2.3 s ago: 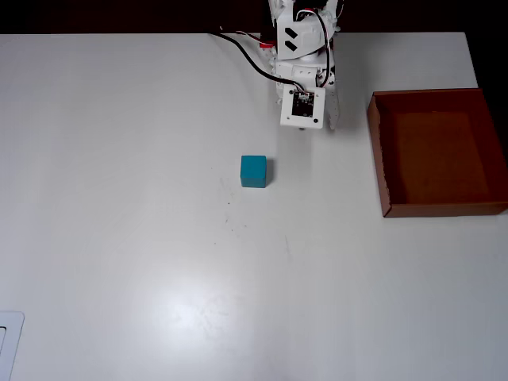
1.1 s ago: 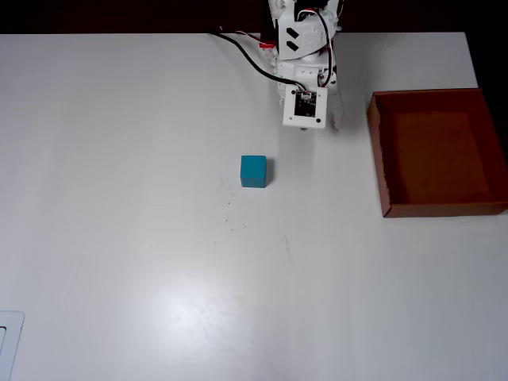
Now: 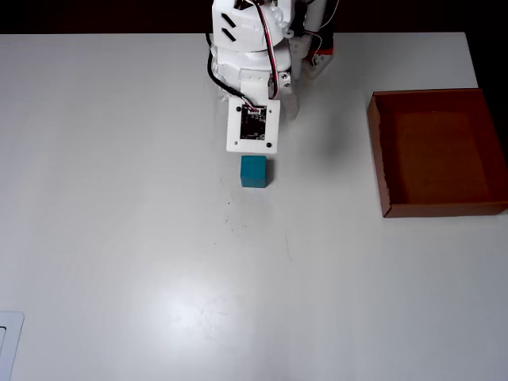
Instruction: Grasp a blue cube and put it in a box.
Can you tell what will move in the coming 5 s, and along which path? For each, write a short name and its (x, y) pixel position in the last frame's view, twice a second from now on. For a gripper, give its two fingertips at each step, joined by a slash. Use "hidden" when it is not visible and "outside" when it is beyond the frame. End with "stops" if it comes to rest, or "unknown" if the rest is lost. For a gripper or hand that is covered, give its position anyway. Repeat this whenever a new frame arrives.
blue cube: (253, 171) (253, 171) (253, 171) (253, 171) (253, 171) (256, 170) (256, 162) (310, 144) (378, 123) (445, 102) (441, 118)
gripper: (252, 124)/(270, 132) (225, 156)/(245, 167) (229, 167)/(249, 178) (245, 175)/(259, 182) (249, 175)/(254, 178) (249, 176)/(251, 177) (249, 166)/(251, 168) (277, 151)/(279, 153) (353, 127)/(356, 128) (419, 102)/(423, 103) (432, 126)/(436, 127)

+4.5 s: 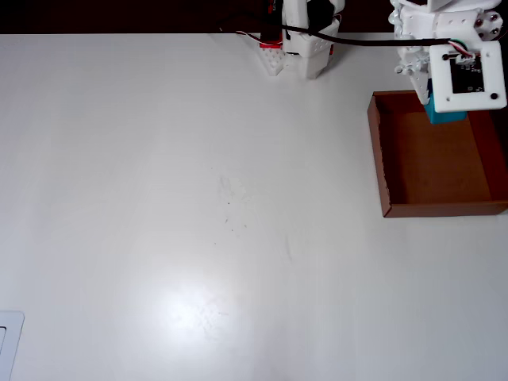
blue cube: (445, 102) (441, 118) (437, 134) (432, 146) stops
gripper: (419, 102)/(423, 103) (432, 126)/(436, 127) (421, 142)/(424, 143) (421, 144)/(425, 145) (417, 137)/(433, 142) (397, 121)/(415, 126) (363, 98)/(381, 101) (331, 100)/(346, 101) (317, 112)/(331, 116) (312, 118)/(323, 122) (306, 122)/(315, 126)

